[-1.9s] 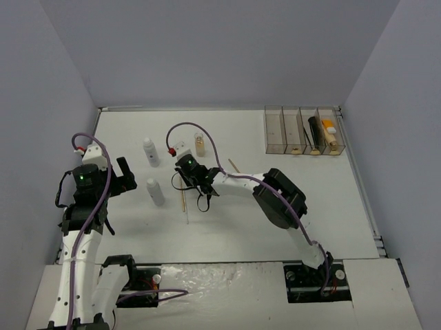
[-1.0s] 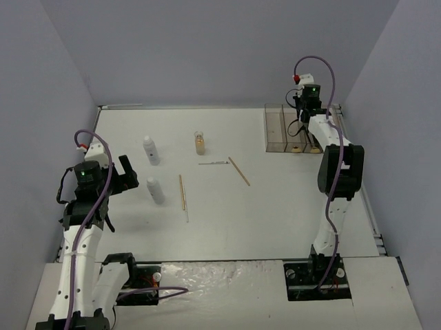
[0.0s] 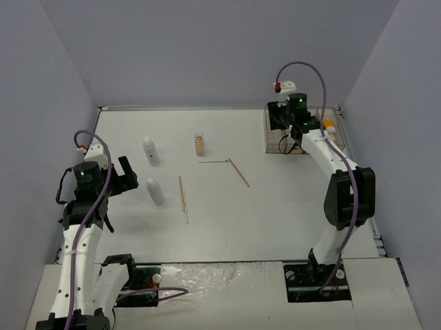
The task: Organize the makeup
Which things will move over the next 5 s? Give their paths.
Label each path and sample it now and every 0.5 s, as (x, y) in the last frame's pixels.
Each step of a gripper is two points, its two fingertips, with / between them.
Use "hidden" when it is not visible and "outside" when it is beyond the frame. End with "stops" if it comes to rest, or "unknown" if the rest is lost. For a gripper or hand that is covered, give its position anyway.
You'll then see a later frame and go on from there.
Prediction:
tan makeup pencil: (239, 173) hidden hidden hidden hidden hidden (298, 134) (298, 134) (298, 134) (298, 134) hidden
thin silver makeup brush: (214, 161) (211, 161) (209, 162) (207, 164) (207, 163) (207, 162) (207, 162) (207, 162) (207, 169) hidden hidden
robot's right gripper: (272, 121)/(283, 119) (235, 179)/(243, 175) (237, 175)/(238, 175) (266, 146)/(266, 146) (301, 122)/(301, 122) (288, 130)/(298, 130) (224, 152)/(234, 143) (209, 164)/(217, 154) (204, 167)/(206, 164) (223, 183)/(223, 183) (294, 127)/(294, 127)

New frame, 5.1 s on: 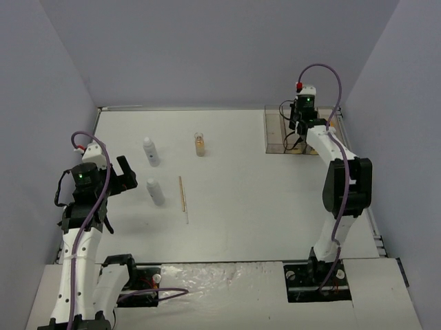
robot's right gripper: (296, 123)/(296, 123) (289, 128)/(298, 129) (238, 146)/(250, 144) (192, 208)/(204, 203) (187, 215)/(197, 210) (204, 207)/(206, 207) (223, 204)/(224, 204) (224, 195)/(228, 194) (224, 187)/(224, 187) (283, 127)/(283, 127) (288, 130)/(290, 130)

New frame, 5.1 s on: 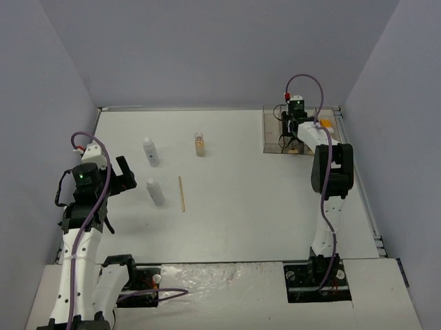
gold makeup pencil: (182, 194) (182, 194) (182, 194) (182, 194) hidden hidden hidden hidden (289, 135) stops
robot's left gripper: (107, 179)/(132, 172) (107, 179)/(132, 172) (107, 178)/(132, 172) (107, 178)/(132, 172) (107, 178)/(132, 172) (107, 178)/(132, 172) (108, 178)/(133, 172) (109, 169)/(134, 163) (106, 138)/(131, 135) (104, 150)/(130, 146) (103, 150)/(128, 146)
robot's right gripper: (287, 133)/(291, 133) (269, 127)/(279, 127) (198, 188)/(208, 185) (180, 194)/(187, 191) (193, 192)/(193, 192) (252, 158)/(252, 158) (292, 129)/(292, 129) (283, 126)/(293, 125) (232, 129)/(249, 120) (200, 144)/(214, 132) (193, 145)/(205, 133)

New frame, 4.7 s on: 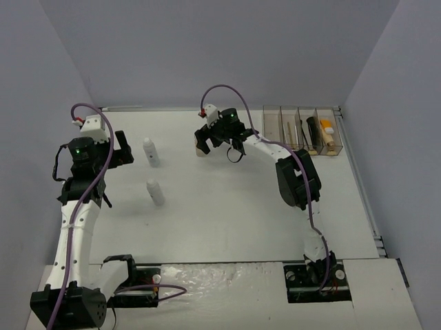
small amber glass bottle: (199, 144) (200, 144) (200, 143) hidden hidden (274, 112) stops
robot's left gripper: (103, 150)/(129, 146) (102, 150)/(128, 146) (103, 150)/(128, 145) (103, 150)/(128, 145) (104, 151)/(129, 146) (105, 152)/(130, 146) (106, 152)/(130, 146) (106, 152)/(130, 146) (107, 152)/(131, 146) (108, 155)/(134, 152) (96, 175)/(125, 171)
robot's right gripper: (198, 146)/(210, 133) (193, 146)/(203, 135) (196, 144)/(200, 140) (215, 124)/(220, 121) (274, 97)/(280, 96) (269, 112)/(275, 111) (269, 113)/(275, 112) (268, 113)/(276, 112) (266, 110)/(286, 107) (206, 153)/(223, 137) (156, 203)/(167, 182)

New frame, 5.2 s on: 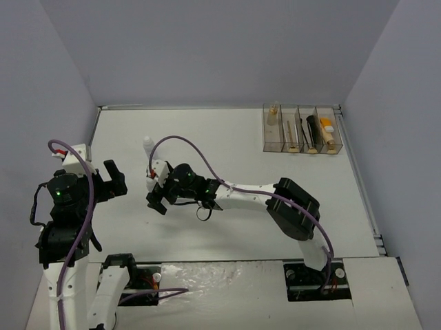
white bottle: (155, 192) (155, 192) (166, 186) (212, 160) (267, 128) (274, 122) stops
robot's left gripper: (95, 178)/(123, 173) (95, 178)/(124, 173) (99, 174)/(126, 168) (108, 158)/(134, 154) (112, 163)/(137, 159) (112, 164)/(137, 160) (112, 164)/(137, 160) (112, 164)/(137, 160) (113, 163)/(138, 160) (136, 151)/(158, 150) (148, 148)/(159, 148)
robot's right gripper: (150, 204)/(161, 183) (146, 197)/(155, 180) (155, 189)/(160, 182) (245, 122)/(254, 119) (277, 111)/(286, 111) (271, 117)/(279, 116) (271, 118)/(279, 117) (269, 117)/(280, 117) (268, 114)/(289, 114) (281, 123)/(305, 123) (280, 148)/(304, 147)

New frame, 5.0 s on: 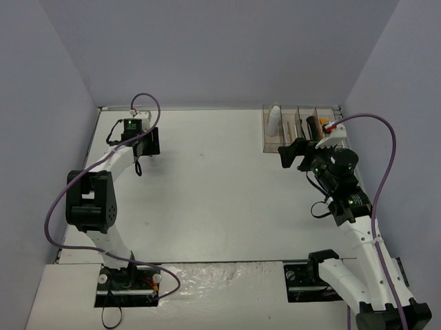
white bottle with label: (152, 151) (192, 153) (229, 166) (229, 167) (229, 167) (229, 167) (229, 167) (239, 157) (271, 127) (280, 124) (277, 129)
robot's left gripper: (148, 148)/(159, 148) (191, 150)/(199, 152) (229, 163)/(236, 166) (219, 154)/(240, 161) (147, 130)/(175, 130) (114, 171)/(142, 169) stops
robot's right gripper: (280, 148)/(304, 147) (281, 153)/(305, 152) (281, 159)/(305, 158) (279, 163)/(302, 162) (248, 164)/(269, 157) (223, 166)/(243, 157) (221, 163)/(237, 156) (226, 161)/(234, 158) (270, 110)/(279, 109) (278, 116)/(286, 116) (274, 122)/(282, 122)

